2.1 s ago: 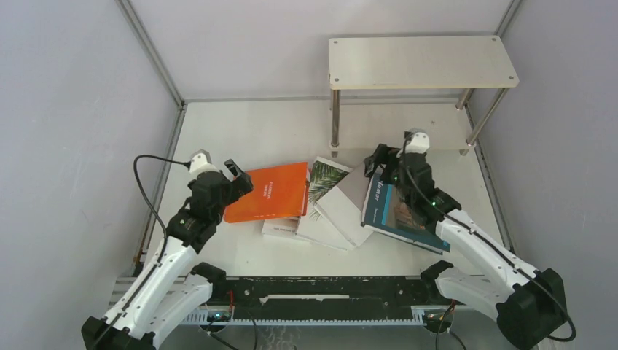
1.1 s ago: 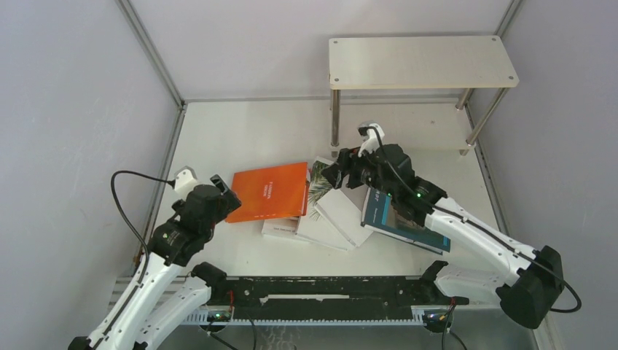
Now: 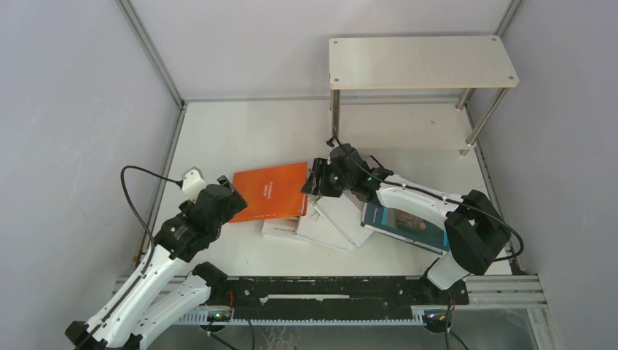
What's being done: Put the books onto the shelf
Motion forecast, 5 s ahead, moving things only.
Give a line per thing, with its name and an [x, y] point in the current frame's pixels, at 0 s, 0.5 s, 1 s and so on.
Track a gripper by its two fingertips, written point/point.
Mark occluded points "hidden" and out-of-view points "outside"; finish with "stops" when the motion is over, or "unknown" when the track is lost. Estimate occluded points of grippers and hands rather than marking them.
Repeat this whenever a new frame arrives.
orange book: [267, 191] [267, 191] [267, 191] [265, 192] [260, 176] [258, 140] [283, 98] [319, 64] [345, 55] [367, 50] [366, 52]
robot's left gripper: [215, 212]/[239, 196] [217, 210]/[242, 195] [218, 209]/[243, 193] [215, 209]/[239, 192] [205, 207]/[229, 188] [200, 208]/[222, 188] [198, 202]/[221, 182] [206, 191]/[231, 172] [212, 184]/[237, 166] [218, 180]/[243, 163] [218, 178]/[243, 161]
robot's right gripper: [303, 189]/[316, 191] [299, 185]/[308, 187] [299, 189]/[303, 190] [296, 190]/[296, 190] [282, 172]/[282, 172] [280, 138]/[280, 138] [310, 87]/[310, 87] [354, 58]/[354, 58] [392, 55]/[392, 55] [410, 52]/[410, 57] [412, 54]/[413, 66]

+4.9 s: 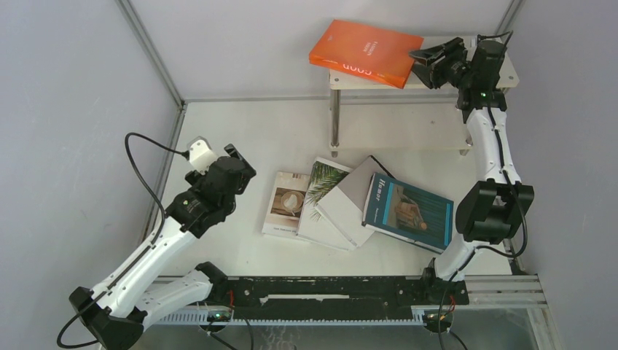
robot's left gripper: [218, 179]/[243, 161] [217, 177]/[242, 160] [215, 177]/[240, 159] [215, 177]/[240, 159] [230, 157]/[257, 144] [265, 98]/[295, 86] [275, 72]/[302, 59] [279, 68]/[302, 56] [284, 64]/[294, 56] [296, 60]/[303, 54] [308, 59]/[313, 55]
robot's right gripper: [412, 53]/[413, 66] [401, 61]/[404, 71] [390, 74]/[391, 78] [399, 75]/[399, 75] [413, 75]/[413, 75] [412, 81]/[412, 83] [415, 74]/[417, 86] [394, 85]/[403, 90] [385, 96]/[388, 96] [378, 98]/[379, 98] [387, 96]/[387, 96]

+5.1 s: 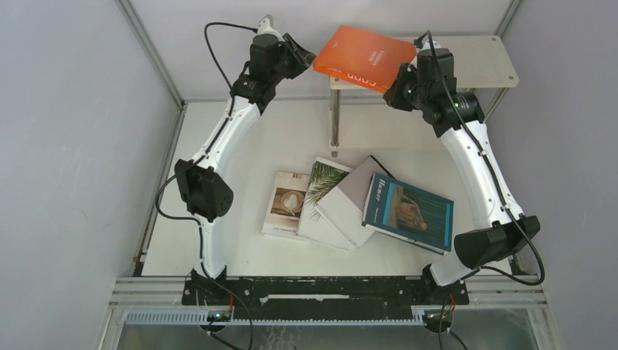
orange book: [368, 59] [375, 57] [381, 56] [383, 55] [386, 53] stops
robot's left gripper: [309, 59]/[315, 56] [318, 63]/[323, 60] [322, 69]/[327, 66] [324, 69]/[328, 67] [330, 70]/[334, 68] [330, 73]/[334, 71] [329, 75]/[334, 72] [294, 96]/[310, 87] [314, 147]/[333, 143] [343, 185]/[360, 186] [362, 187]/[379, 188]
robot's right gripper: [388, 95]/[389, 95] [400, 87]/[401, 87] [403, 86]/[404, 86] [410, 83]/[410, 83] [415, 79]/[415, 80] [420, 76]/[420, 76] [419, 74]/[421, 75] [413, 91]/[426, 96] [396, 154]/[409, 163] [412, 183]/[421, 195] [422, 184]/[429, 197]

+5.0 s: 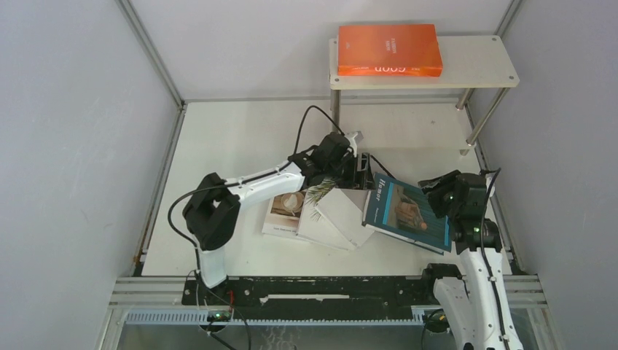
teal book: [408, 212] [408, 212] [408, 212] [409, 212] [409, 213] [407, 210] [407, 209] [409, 210] [413, 211] [420, 209] [426, 216]
robot's left gripper: [360, 187]/[377, 189] [365, 191]/[382, 192] [369, 192]/[384, 193] [369, 194]/[384, 195] [369, 195]/[384, 197] [367, 194]/[382, 196] [369, 192]/[380, 193] [373, 194]/[380, 194] [378, 189]/[383, 189] [394, 183]/[394, 183] [399, 199]/[399, 199]
robot's right gripper: [421, 183]/[428, 196] [421, 189]/[427, 201] [440, 193]/[444, 206] [473, 214]/[474, 227] [460, 227]/[459, 239] [452, 218]/[452, 229] [452, 216]/[452, 227] [454, 214]/[454, 225] [453, 218]/[454, 229] [449, 219]/[450, 229] [447, 203]/[449, 217]

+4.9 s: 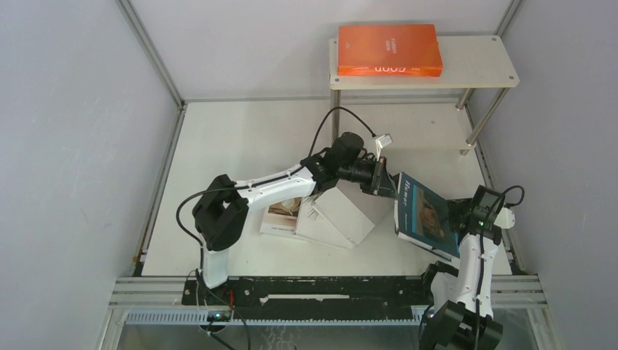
teal book: [426, 217] [425, 216] [415, 203] [406, 191] [403, 186] [400, 181] [399, 182] [399, 184] [399, 185] [403, 189] [403, 191]
robot's left gripper: [399, 198]/[399, 198] [393, 193]/[393, 193] [385, 168]/[385, 168] [385, 163]/[385, 163] [382, 160]/[382, 160] [379, 159]/[379, 159] [379, 160]/[379, 160] [376, 165]/[376, 165] [371, 169]/[371, 169] [365, 179]/[365, 179] [360, 184]/[362, 184]
robot's right gripper: [448, 204]/[449, 217] [443, 196]/[447, 216] [430, 193]/[436, 214] [400, 199]/[411, 216] [395, 208]/[405, 225] [396, 208]/[404, 226] [402, 202]/[407, 220] [404, 204]/[408, 221] [410, 209]/[411, 216] [414, 214]/[414, 214] [417, 211]/[417, 211]

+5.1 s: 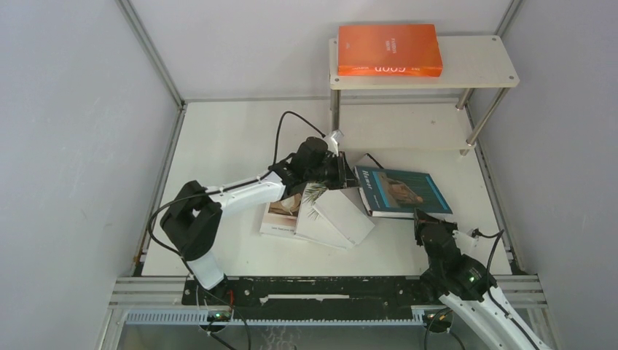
teal book: [403, 191] [404, 191] [404, 191] [402, 190] [401, 188] [401, 183] [394, 170] [388, 158] [378, 149] [367, 142] [368, 136]
robot's left gripper: [360, 185]/[362, 185] [350, 182]/[360, 180] [349, 189]/[362, 183] [353, 194]/[367, 186] [367, 189]/[368, 188] [369, 185]/[370, 184] [367, 181]/[368, 180] [361, 165]/[362, 164] [348, 154]/[350, 153] [346, 141]/[347, 142] [350, 134]/[351, 134]
robot's right gripper: [417, 211]/[417, 211] [418, 208]/[418, 208] [418, 207]/[418, 207] [415, 206]/[415, 206] [414, 205]/[414, 205] [412, 203]/[412, 209] [415, 197]/[415, 208] [417, 198]/[419, 210] [420, 193]/[424, 204] [420, 179]/[420, 179] [396, 153]/[396, 153]

